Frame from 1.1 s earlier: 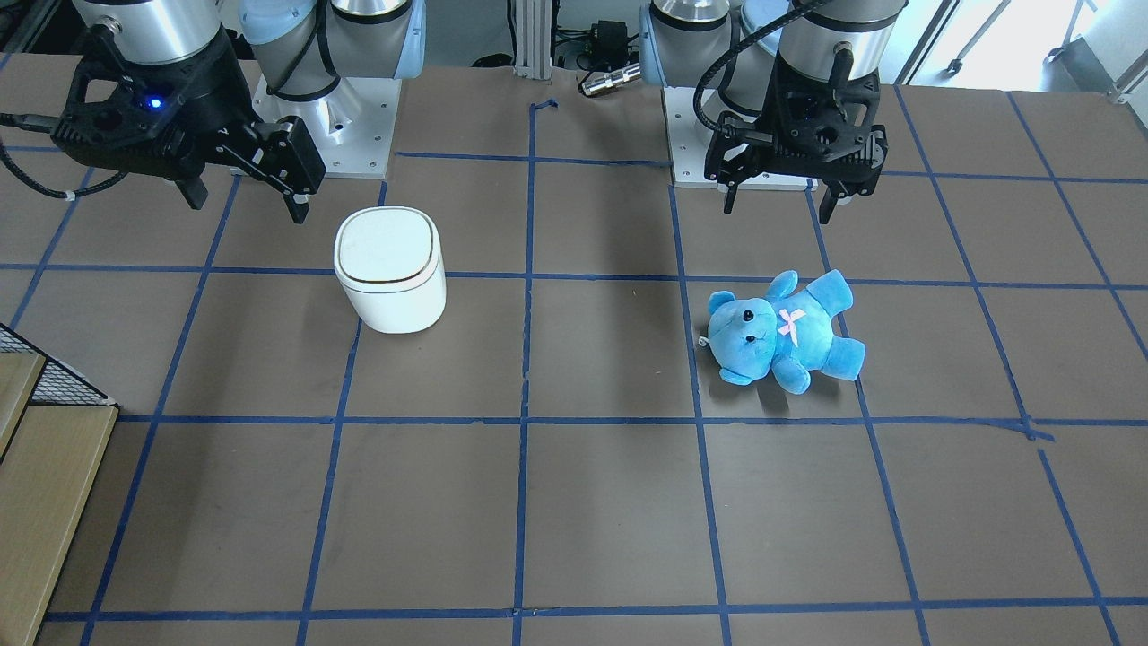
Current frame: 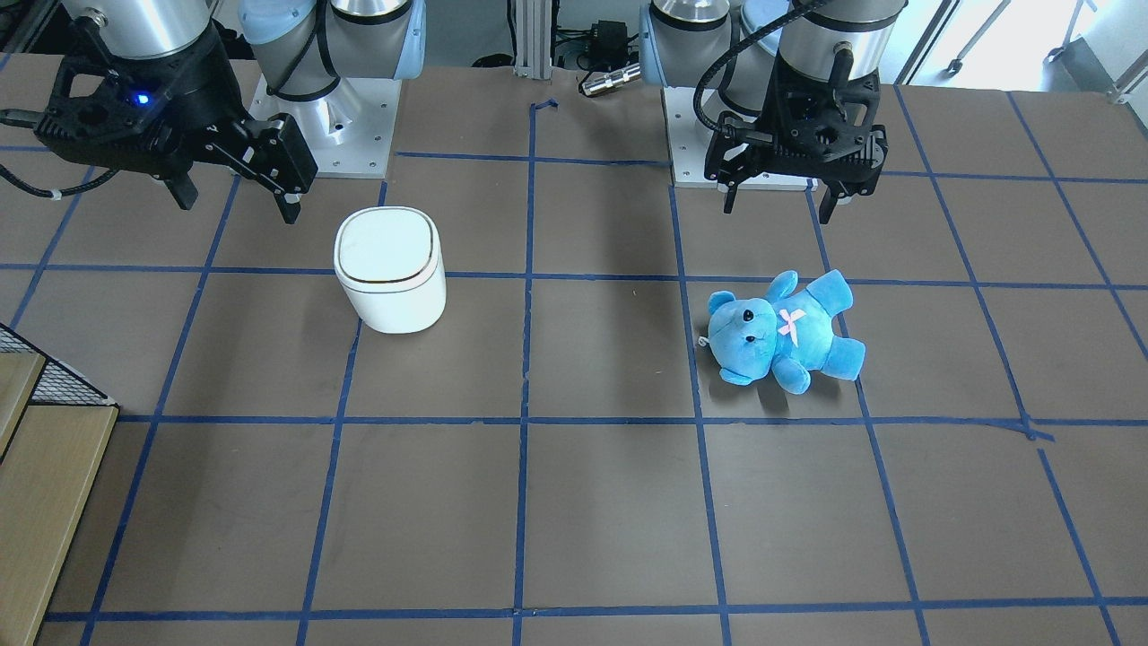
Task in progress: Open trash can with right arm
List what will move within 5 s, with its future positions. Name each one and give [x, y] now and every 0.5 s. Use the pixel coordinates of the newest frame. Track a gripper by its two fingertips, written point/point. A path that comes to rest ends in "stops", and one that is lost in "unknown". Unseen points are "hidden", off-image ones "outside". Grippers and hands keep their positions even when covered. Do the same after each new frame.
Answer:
robot's right gripper: [293, 216]/[199, 203] [293, 214]/[200, 202] [297, 210]/[204, 198] [305, 208]/[212, 198] [311, 206]/[219, 197] [311, 203]/[220, 193] [309, 205]/[218, 195] [310, 207]/[219, 197] [312, 207]/[222, 197] [318, 208]/[231, 198] [323, 214]/[261, 207]

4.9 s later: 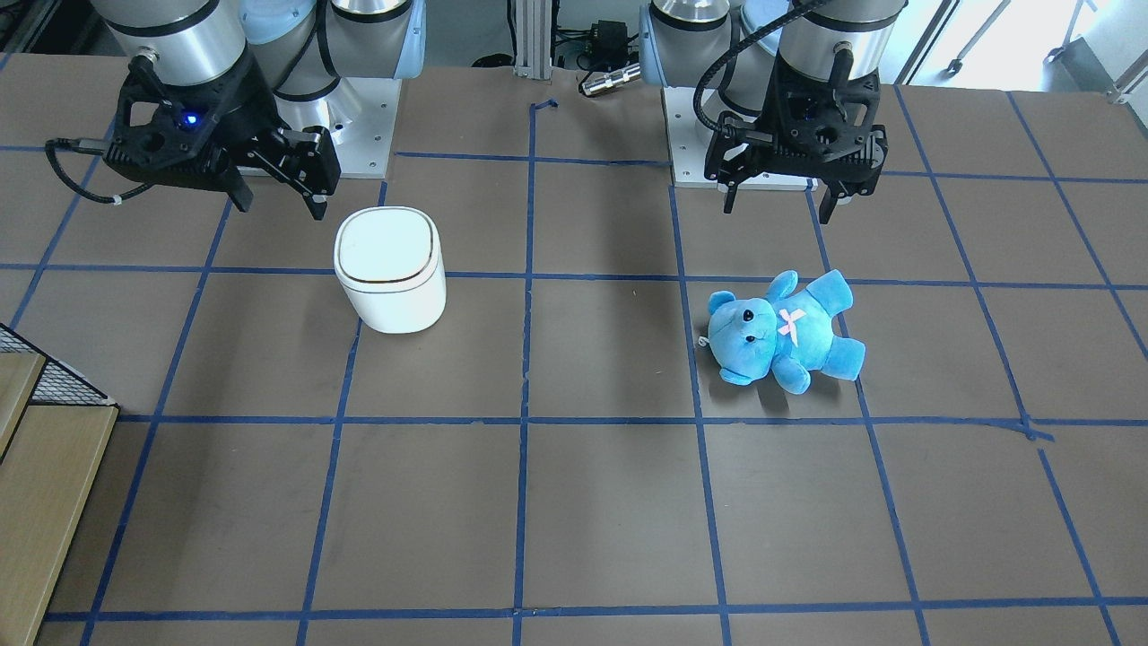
robot's right gripper: [323, 213]/[256, 206] [319, 219]/[309, 218] [333, 219]/[332, 219] [345, 217]/[344, 217] [350, 216]/[350, 216] [353, 221]/[352, 221] [354, 224]/[354, 224] [354, 226]/[354, 226] [351, 232]/[340, 231] [332, 213]/[262, 205] [301, 207]/[210, 196]

